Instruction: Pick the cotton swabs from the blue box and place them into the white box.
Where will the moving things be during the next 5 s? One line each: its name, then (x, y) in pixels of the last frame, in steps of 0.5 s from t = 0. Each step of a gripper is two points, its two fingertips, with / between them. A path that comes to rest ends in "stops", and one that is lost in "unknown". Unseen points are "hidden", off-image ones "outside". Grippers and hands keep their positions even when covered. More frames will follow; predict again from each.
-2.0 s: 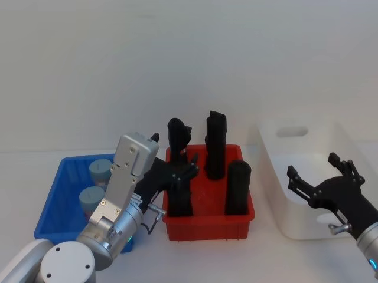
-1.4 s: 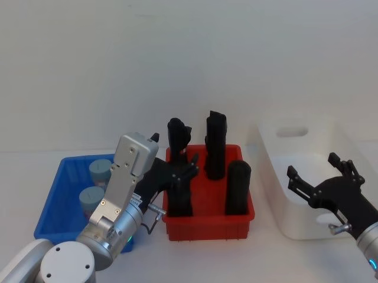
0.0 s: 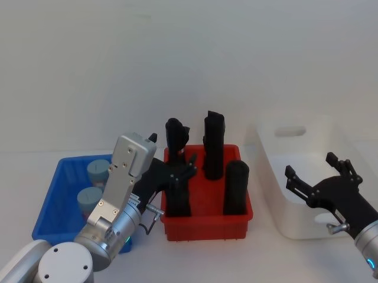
black roll of bags: (237, 187) (237, 187) (237, 187) (237, 187) (237, 187) (237, 187) (237, 187) (236, 187) (236, 165) (237, 143) (265, 112)
robot's right gripper: (289, 170)/(329, 158) (286, 172)/(324, 158) (263, 185)/(297, 168) (236, 193)/(265, 174) (226, 183)/(256, 166) (218, 181)/(249, 164) (214, 179)/(245, 162) (219, 174)/(237, 164) (220, 165)/(233, 159) (226, 124)/(238, 118) (257, 62)/(271, 58)

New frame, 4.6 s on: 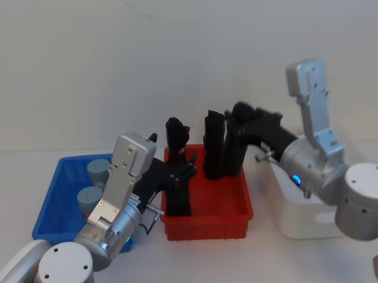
black roll of bags: (237, 139) (273, 105) (308, 71) (321, 75) (311, 130) (296, 176) (290, 187) stops
robot's left gripper: (155, 139)/(192, 158) (155, 139)/(192, 158) (155, 139)/(192, 158) (155, 139)/(192, 158) (155, 139)/(192, 158) (155, 139)/(192, 158) (138, 149)/(176, 166) (111, 165)/(150, 180) (112, 166)/(150, 181) (104, 166)/(142, 179) (75, 179)/(115, 187)
robot's right gripper: (230, 112)/(242, 107) (270, 46)/(285, 42) (313, 24)/(328, 20) (317, 49)/(331, 45) (302, 79)/(323, 72) (292, 91)/(327, 80) (291, 94)/(326, 82) stops

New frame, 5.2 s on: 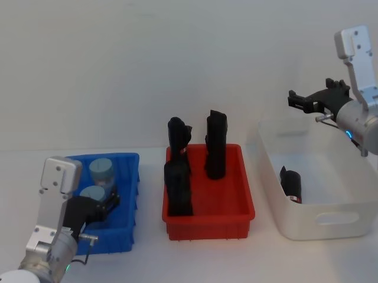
cotton swab jar with blue lid: (92, 205) (92, 205) (92, 205) (92, 205) (91, 205) (90, 205) (89, 204) (87, 204) (83, 199) (78, 183) (89, 161)
robot's left gripper: (71, 186)/(111, 193) (68, 192)/(107, 199) (76, 185)/(114, 195) (71, 187)/(108, 196) (68, 192)/(104, 200) (69, 196)/(104, 205) (68, 199)/(101, 207) (72, 201)/(96, 206) (71, 198)/(95, 204) (63, 180)/(88, 185) (72, 156)/(98, 162)
robot's right gripper: (291, 95)/(325, 83) (291, 95)/(325, 83) (291, 95)/(325, 83) (291, 95)/(325, 83) (291, 95)/(325, 83) (291, 95)/(325, 83) (291, 95)/(325, 83) (291, 95)/(325, 83) (291, 95)/(325, 83) (291, 95)/(325, 83) (283, 94)/(317, 80)

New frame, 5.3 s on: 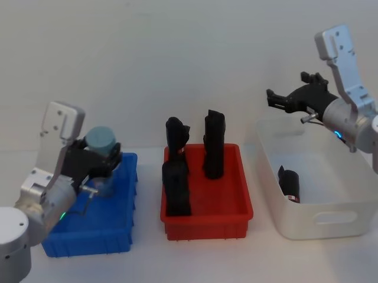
cotton swab jar with blue lid: (102, 147) (138, 127) (153, 109) (160, 94) (166, 91) (171, 94) (172, 96) (173, 98) (175, 99) stops
robot's left gripper: (91, 141)/(117, 149) (129, 119)/(153, 132) (143, 100)/(168, 114) (148, 85)/(173, 99) (153, 83)/(178, 97) (159, 86)/(184, 100) (161, 88)/(185, 102) (163, 90)/(187, 104) (165, 91)/(189, 105) stops
robot's right gripper: (270, 94)/(302, 77) (249, 97)/(278, 75) (237, 102)/(265, 76) (225, 116)/(249, 87) (219, 120)/(241, 91) (208, 126)/(228, 96) (197, 130)/(216, 98) (188, 132)/(206, 99) (180, 134)/(198, 102) (174, 132)/(194, 101) (167, 131)/(187, 102)

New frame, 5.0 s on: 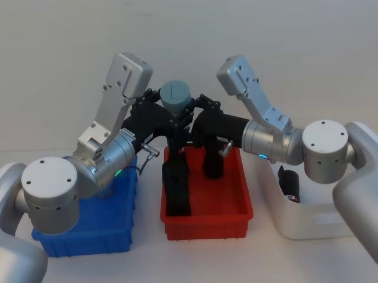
cotton swab jar with blue lid: (176, 101) (177, 102) (177, 103) (176, 103) (186, 101) (203, 98) (236, 98) (271, 99) (293, 102) (297, 112) (298, 145)
robot's right gripper: (167, 131)/(187, 102) (164, 129)/(183, 103) (166, 125)/(179, 107) (165, 124)/(179, 106) (170, 122)/(184, 104) (193, 116)/(209, 101) (225, 114)/(243, 101) (262, 112)/(282, 103) (283, 114)/(305, 110) (282, 112)/(304, 109) (275, 112)/(309, 107)

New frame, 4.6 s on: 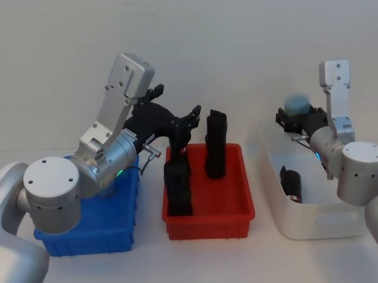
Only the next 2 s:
cotton swab jar with blue lid: (297, 114) (298, 152) (298, 160) stops

